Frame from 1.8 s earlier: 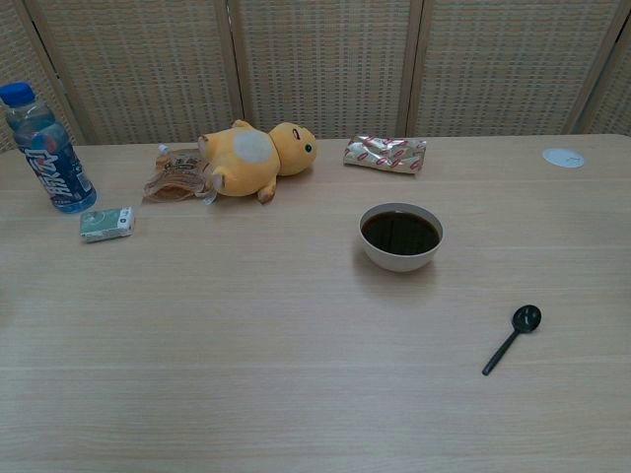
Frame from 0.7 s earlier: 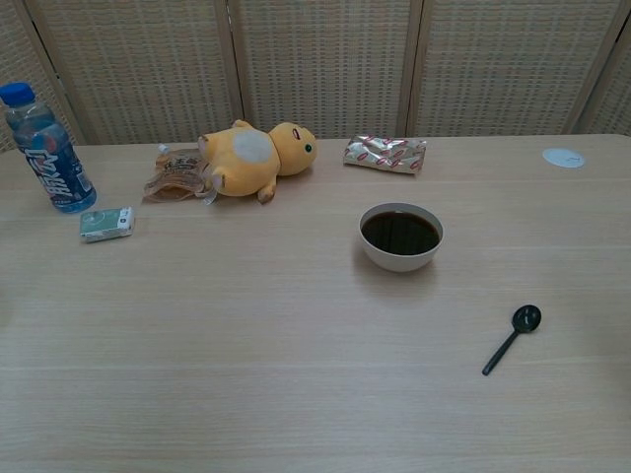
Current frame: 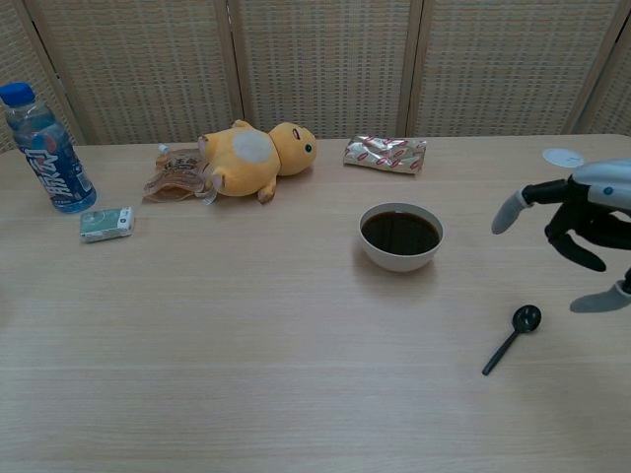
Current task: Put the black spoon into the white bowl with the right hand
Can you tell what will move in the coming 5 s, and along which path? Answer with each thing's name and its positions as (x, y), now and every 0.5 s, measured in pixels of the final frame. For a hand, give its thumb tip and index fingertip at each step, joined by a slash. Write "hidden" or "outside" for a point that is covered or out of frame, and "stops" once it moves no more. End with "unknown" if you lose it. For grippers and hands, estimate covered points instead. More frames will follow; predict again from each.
black spoon: (514, 337) (514, 337) (514, 337) (514, 337) (514, 337) (514, 337) (511, 336) (503, 334) (502, 333) (496, 315) (476, 267)
right robot hand: (571, 307)/(495, 232) (540, 330)/(492, 284) (515, 351)/(489, 328) (510, 361)/(484, 342) (501, 364)/(487, 350) (498, 366)/(486, 354) (494, 365)/(486, 357) (487, 362)/(480, 359) (486, 361)/(479, 358) (478, 340)/(471, 336) (451, 281)/(446, 277)

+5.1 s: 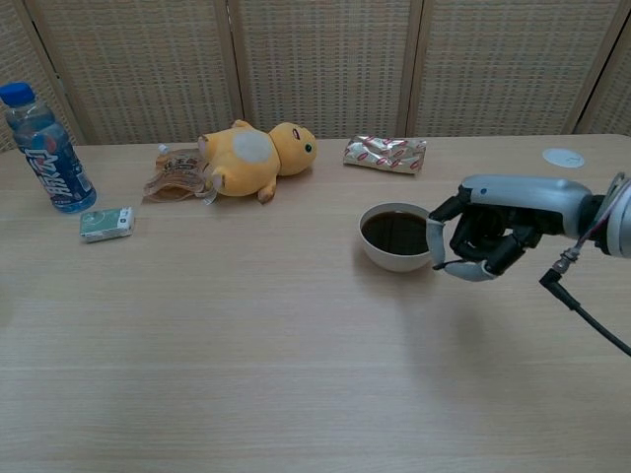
black spoon: (471, 256) (405, 222) (381, 218) (391, 225) (383, 229) (386, 233) (386, 225) (390, 235) (389, 221) (382, 232) (402, 227)
right robot hand: (445, 267)/(440, 264) (384, 219)/(379, 213) (358, 211)/(354, 206) (369, 216)/(366, 211) (360, 221)/(358, 216) (363, 226)/(361, 220) (363, 216)/(361, 210) (367, 228)/(364, 222) (366, 211)/(364, 206) (358, 224)/(355, 219) (377, 219)/(375, 213)

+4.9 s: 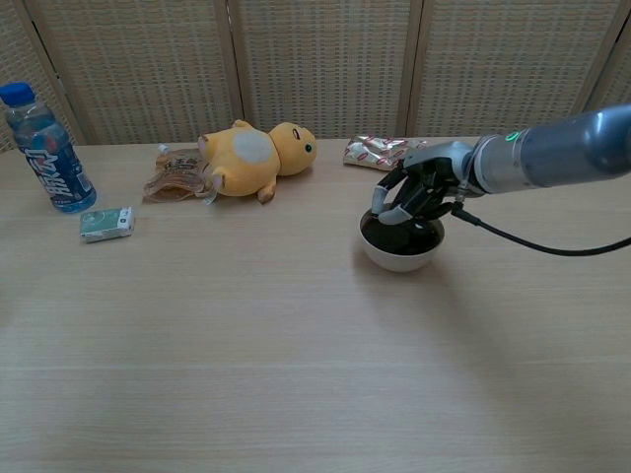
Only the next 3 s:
black spoon: (404, 228) (394, 228) (391, 243) stops
right robot hand: (380, 219)/(377, 213) (370, 219)/(367, 213) (373, 223)/(376, 205) (405, 172)/(410, 151) (503, 152)/(511, 125) outside outside

